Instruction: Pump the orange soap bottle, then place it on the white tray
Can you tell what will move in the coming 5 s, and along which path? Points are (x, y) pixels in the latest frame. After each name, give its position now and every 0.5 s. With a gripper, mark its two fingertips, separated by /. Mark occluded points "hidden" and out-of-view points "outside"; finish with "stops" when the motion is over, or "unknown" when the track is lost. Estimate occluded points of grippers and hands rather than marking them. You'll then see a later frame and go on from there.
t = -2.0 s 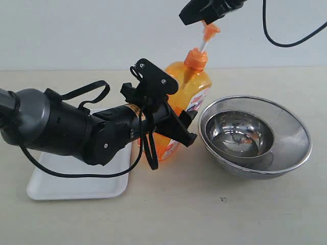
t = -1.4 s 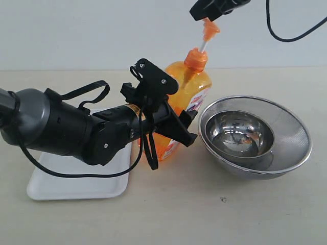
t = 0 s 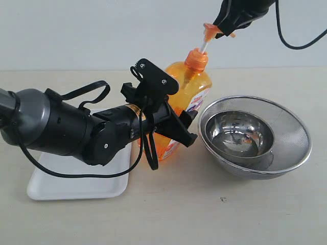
orange soap bottle: (177, 105) (177, 105) (178, 103) (183, 96) (184, 95) (184, 97) stops
robot's left gripper: (170, 94)/(196, 113) (170, 94)/(196, 113) (170, 93)/(196, 112) (178, 79)/(203, 99) (177, 89)/(201, 109) stops
robot's right gripper: (212, 32)/(212, 32) (214, 36)/(214, 36) (229, 14)/(229, 14) outside outside outside outside outside (221, 9)/(221, 9) (219, 15)/(219, 15) (219, 18)/(219, 18)

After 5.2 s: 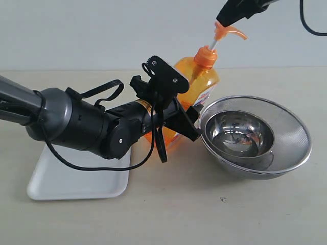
robot's right gripper: (220, 18)/(220, 18) (216, 20)/(216, 20) (217, 22)/(217, 22) (217, 24)/(217, 24) (216, 31)/(216, 31) (216, 32)/(216, 32) (212, 42)/(212, 42) (211, 43)/(211, 43) stops

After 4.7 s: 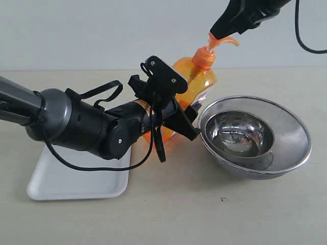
robot's right gripper: (211, 45)/(211, 45) (217, 70)/(217, 70) (220, 45)/(220, 45) (228, 5)/(228, 5) (225, 8)/(225, 8) (228, 23)/(228, 23) (230, 29)/(230, 29) (231, 33)/(231, 33) (232, 34)/(232, 34) (246, 18)/(246, 18) outside

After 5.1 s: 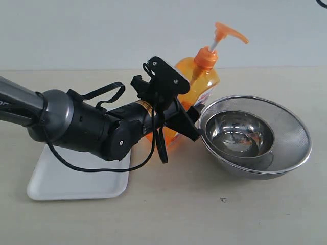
robot's right gripper: outside outside outside (222, 6)/(222, 6) (221, 6)/(221, 6) (214, 19)/(214, 19) (216, 26)/(216, 26) (216, 27)/(216, 27) (216, 27)/(216, 27) (216, 33)/(216, 33) (215, 33)/(215, 33)

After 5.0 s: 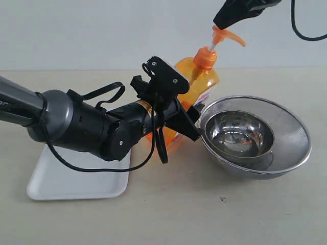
robot's right gripper: (215, 33)/(215, 33) (214, 34)/(214, 34) (213, 37)/(213, 37) (211, 37)/(211, 37) (210, 43)/(210, 43) (210, 44)/(210, 44) (210, 45)/(210, 45) (209, 47)/(209, 47) (208, 49)/(208, 49) (216, 31)/(216, 31) outside

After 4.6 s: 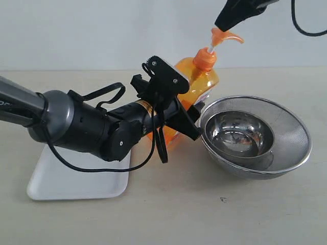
orange soap bottle: (184, 97) (184, 97) (184, 96) (183, 95) (183, 95) (183, 95) (184, 92) (184, 86) (178, 77) (164, 62) (138, 57)
robot's left gripper: (179, 84)/(203, 104) (179, 84)/(203, 104) (179, 81)/(204, 101) (179, 81)/(204, 101) (179, 82)/(204, 101) (179, 82)/(204, 101) (179, 82)/(204, 101) (179, 72)/(205, 92) (177, 61)/(203, 84) (169, 46)/(195, 72) (131, 44)/(159, 70)
robot's right gripper: (218, 22)/(218, 22) outside outside outside outside outside outside stops

